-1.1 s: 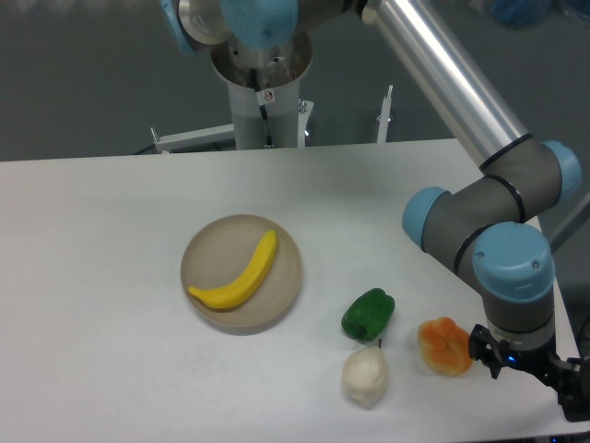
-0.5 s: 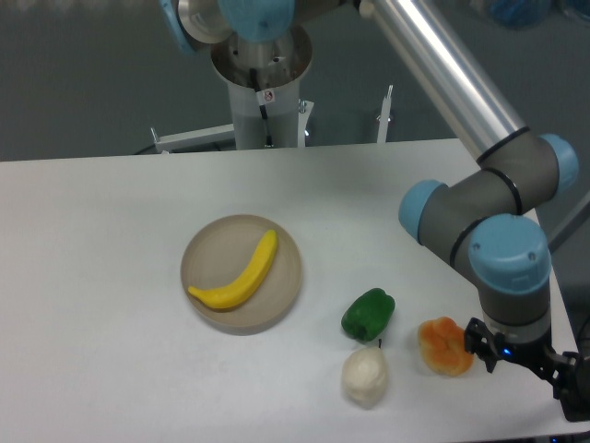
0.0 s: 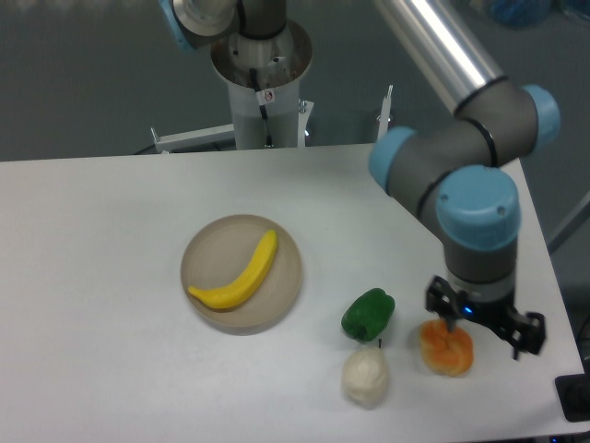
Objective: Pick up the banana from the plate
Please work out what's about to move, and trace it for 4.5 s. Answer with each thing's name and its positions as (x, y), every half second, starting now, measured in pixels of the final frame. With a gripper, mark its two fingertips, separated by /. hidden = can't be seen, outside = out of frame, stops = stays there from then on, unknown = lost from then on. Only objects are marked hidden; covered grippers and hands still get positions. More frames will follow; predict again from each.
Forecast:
yellow banana: (242, 279) (242, 279) (242, 279) (242, 279) (242, 279) (242, 279) (242, 279) (279, 275) (316, 271) (352, 267)
gripper: (515, 354)/(454, 328) (427, 291)/(372, 267) (348, 270)/(300, 247) (302, 271)/(258, 251) (278, 276)/(235, 256) (275, 282)/(234, 261) (264, 277)/(238, 263) (259, 276)/(246, 269) (292, 277)/(279, 270) (381, 263)/(366, 256)

